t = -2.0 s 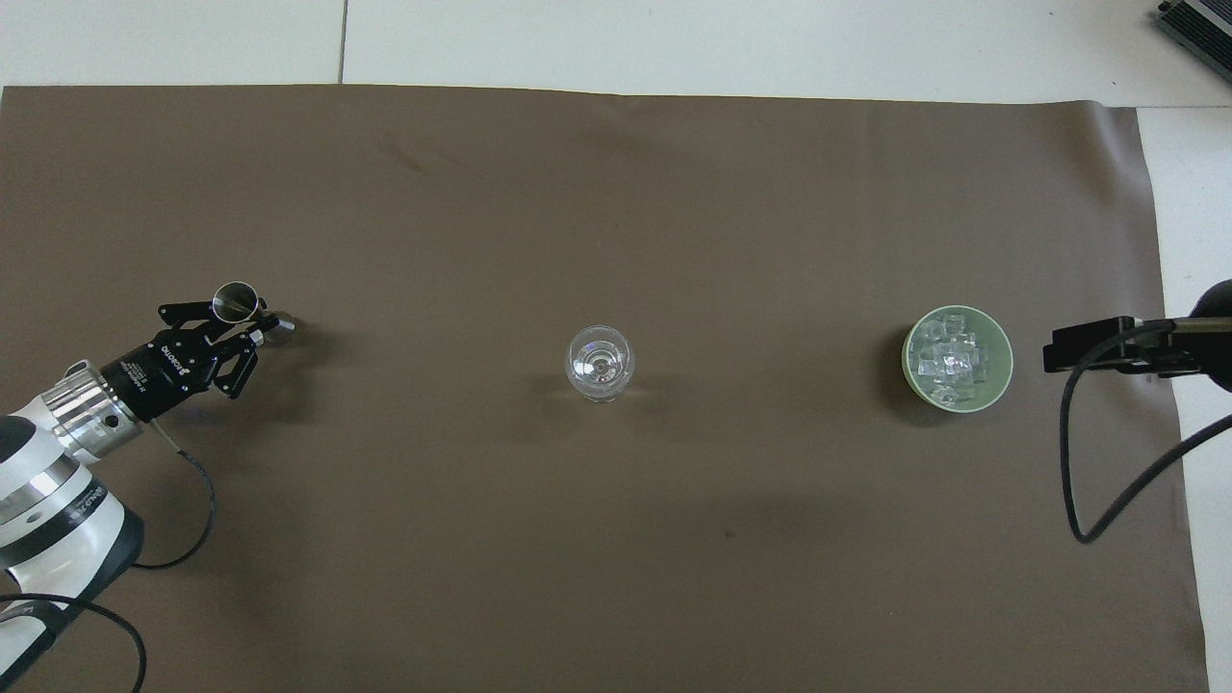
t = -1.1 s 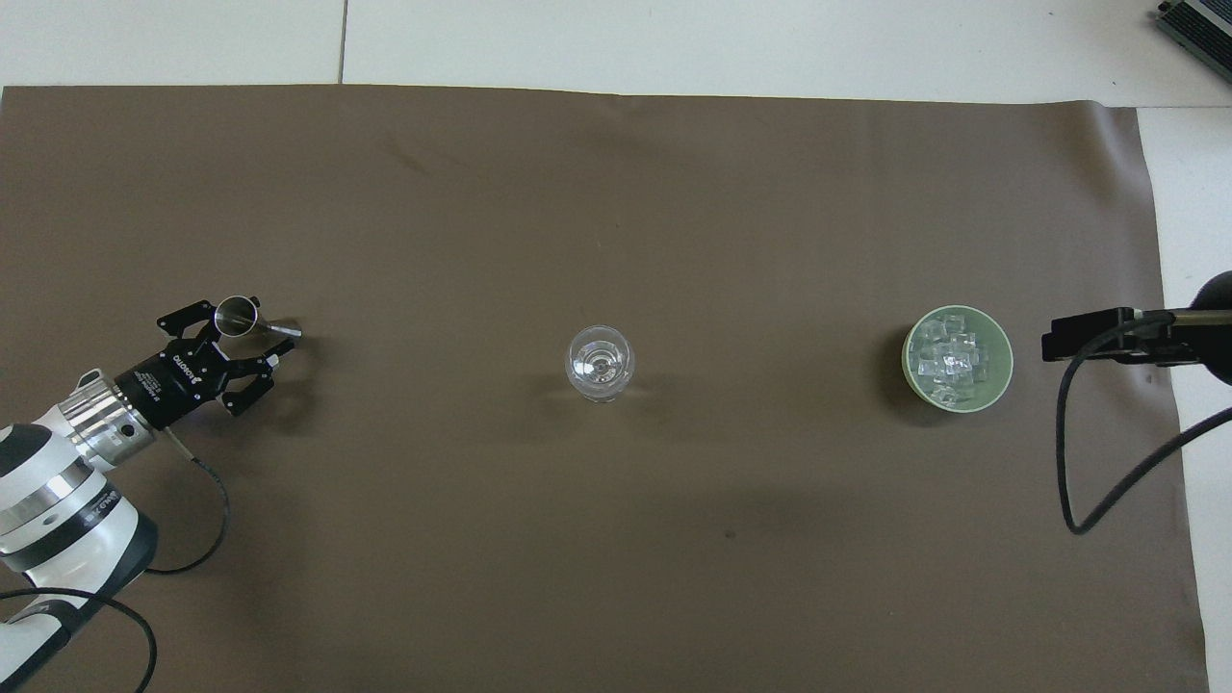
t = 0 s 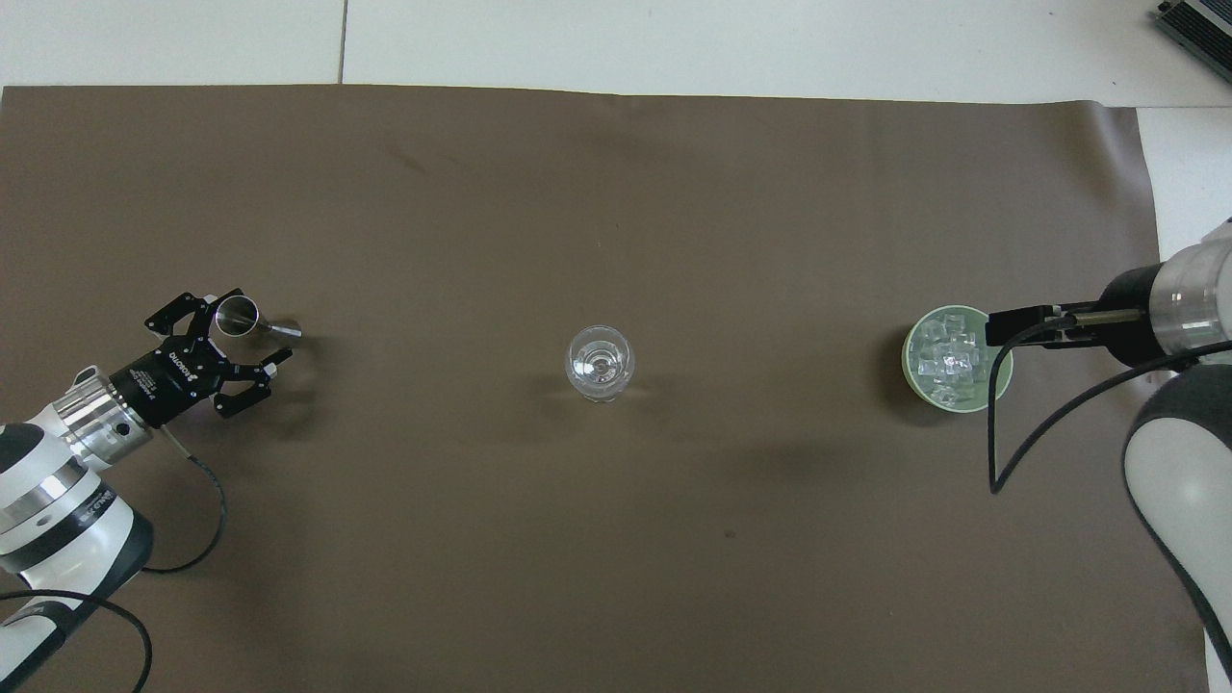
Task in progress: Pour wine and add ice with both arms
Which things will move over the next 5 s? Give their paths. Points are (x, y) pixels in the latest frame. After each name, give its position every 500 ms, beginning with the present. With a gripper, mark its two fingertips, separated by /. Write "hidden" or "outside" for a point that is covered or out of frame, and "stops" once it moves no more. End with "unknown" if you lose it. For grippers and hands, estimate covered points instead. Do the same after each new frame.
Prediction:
robot's left gripper: (241, 293)/(286, 345) (228, 300)/(270, 357) (206, 313)/(242, 378) (152, 302)/(181, 376) (110, 281)/(127, 360) (85, 258)/(83, 341) (103, 232)/(66, 311) (86, 215)/(15, 284) (74, 227)/outside (86, 276)/outside (80, 330)/outside
robot's right gripper: (1083, 333)/(991, 335) (1048, 333)/(967, 353) (1017, 327)/(947, 357) (991, 334)/(928, 364) (990, 350)/(929, 379) (980, 351)/(933, 372) (977, 353)/(938, 371) (975, 360)/(938, 376) (976, 364)/(941, 379) (970, 366)/(946, 376) (973, 361)/(957, 368)

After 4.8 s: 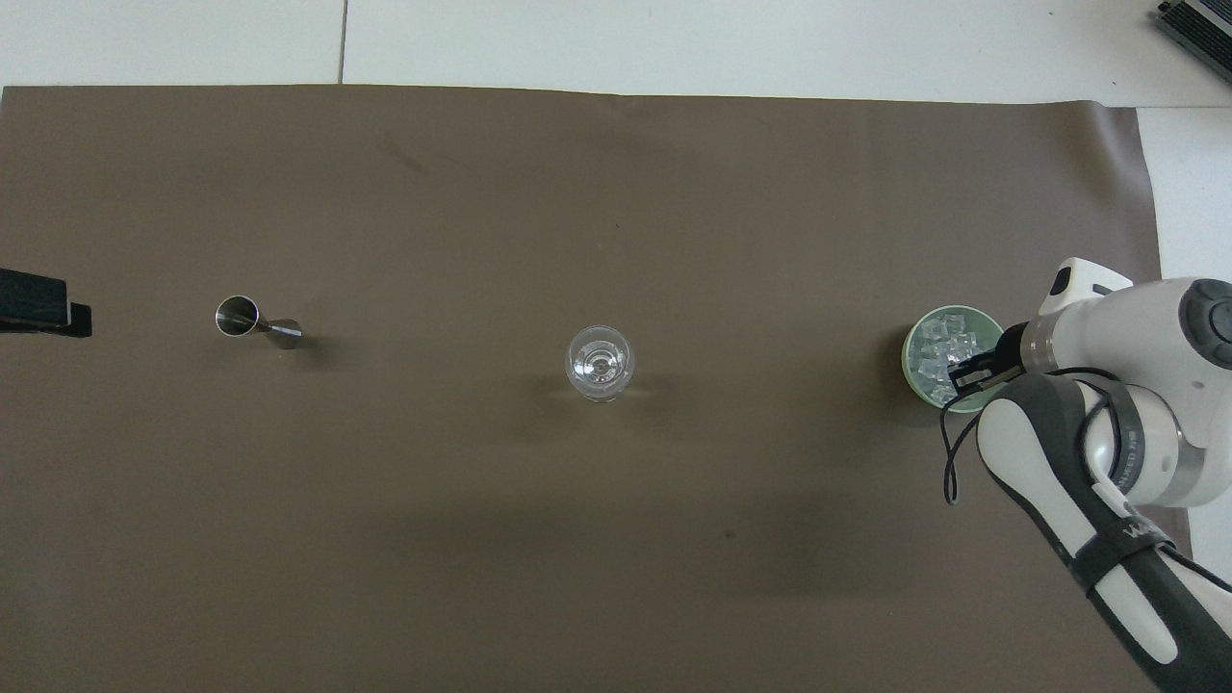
clear ice cube: (959, 370) (974, 336) (969, 298) (895, 260) (820, 243) hidden hidden hidden hidden hidden hidden
robot's left gripper: (76, 320)/outside (91, 337)/outside (105, 337)/outside (99, 345)/outside (87, 349)/outside (78, 351)/outside (80, 356)/outside stops
robot's right gripper: (969, 364)/(954, 371) (986, 346)/(970, 352) (980, 306)/(961, 309) (904, 277)/(884, 275) (779, 262)/(760, 257) (669, 280)/(650, 272) (617, 313)/(598, 303) (610, 339)/(592, 330) (598, 354)/(580, 343) stops

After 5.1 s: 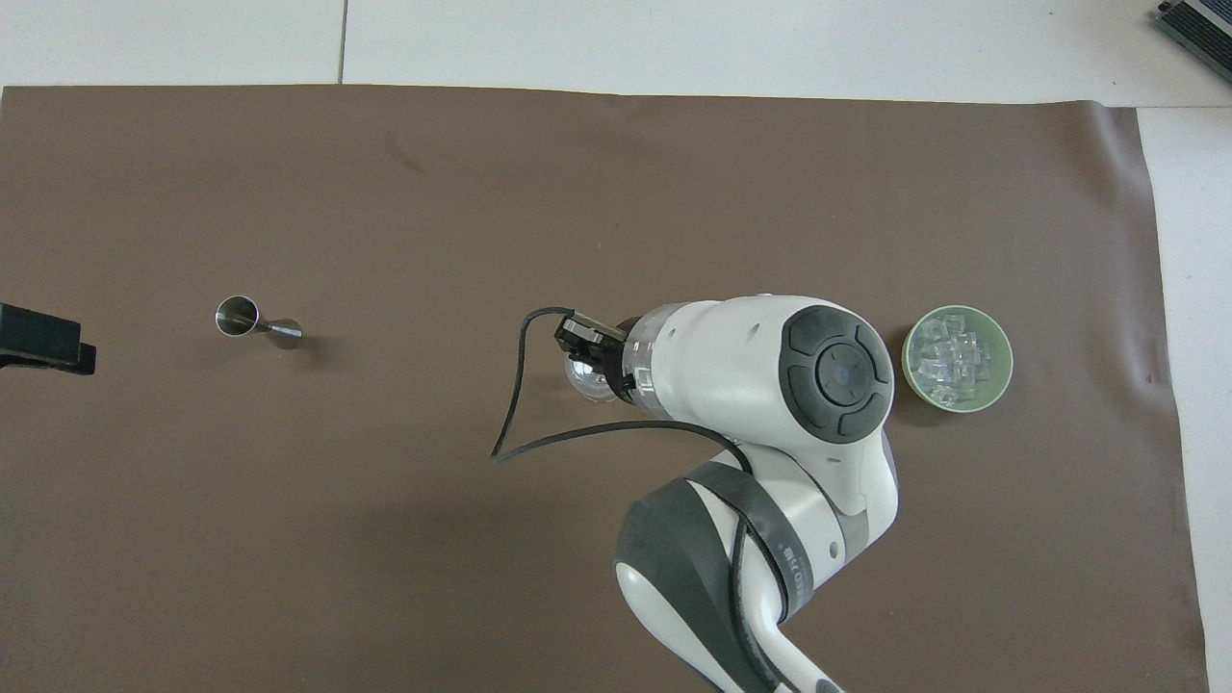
robot's right gripper: (598, 360)/(580, 350) (598, 361)/(580, 350) (604, 364)/(575, 347) (621, 364)/(566, 332) (719, 302)/(646, 263) (874, 274)/(794, 240) (1021, 292)/(929, 267) (1107, 314)/(1007, 292) (1165, 332)/(1059, 316) (1226, 336)/(1120, 324) (1182, 333)/(1076, 323)

